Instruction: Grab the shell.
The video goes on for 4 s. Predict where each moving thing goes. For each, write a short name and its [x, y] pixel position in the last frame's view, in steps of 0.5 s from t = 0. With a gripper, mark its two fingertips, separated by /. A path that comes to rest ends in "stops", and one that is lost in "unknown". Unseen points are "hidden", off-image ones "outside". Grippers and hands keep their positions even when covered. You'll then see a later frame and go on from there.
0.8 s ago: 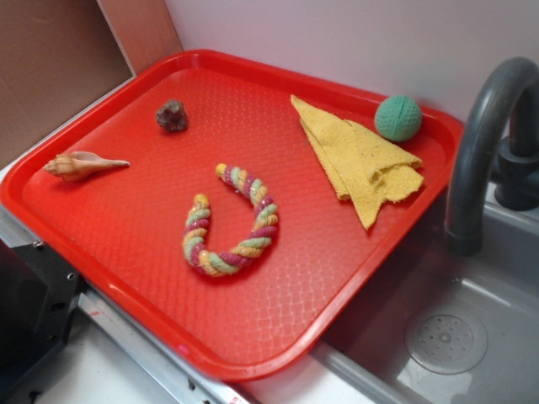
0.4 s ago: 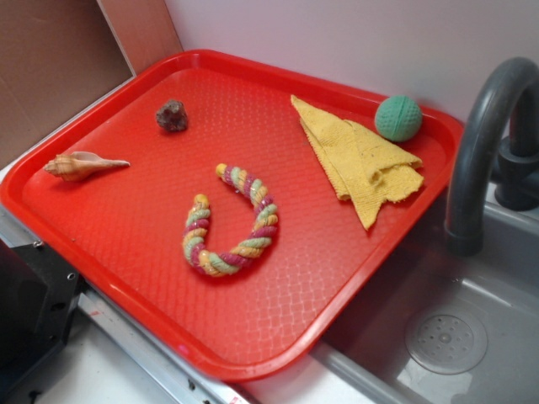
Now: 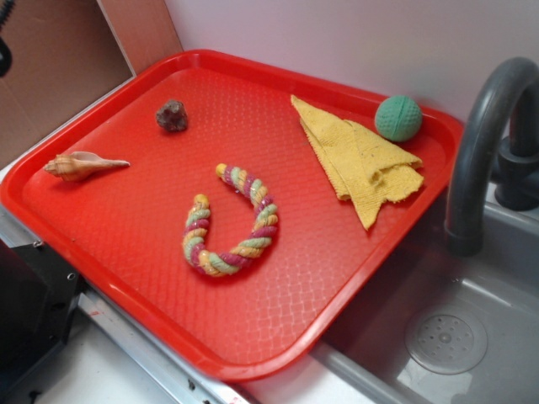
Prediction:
tan spiral seashell: [82, 166] [82, 166] [82, 166] [82, 166] [82, 167] [82, 169] [77, 148] [62, 92] [54, 59]
robot's right gripper: outside/[5, 62] [26, 46]/[33, 82] [49, 76]/[52, 112] [66, 116]/[66, 153] [72, 152]/[74, 188] [77, 165]/[79, 201] [80, 169]/[82, 197] [49, 115]/[74, 130] [42, 55]/[77, 61]

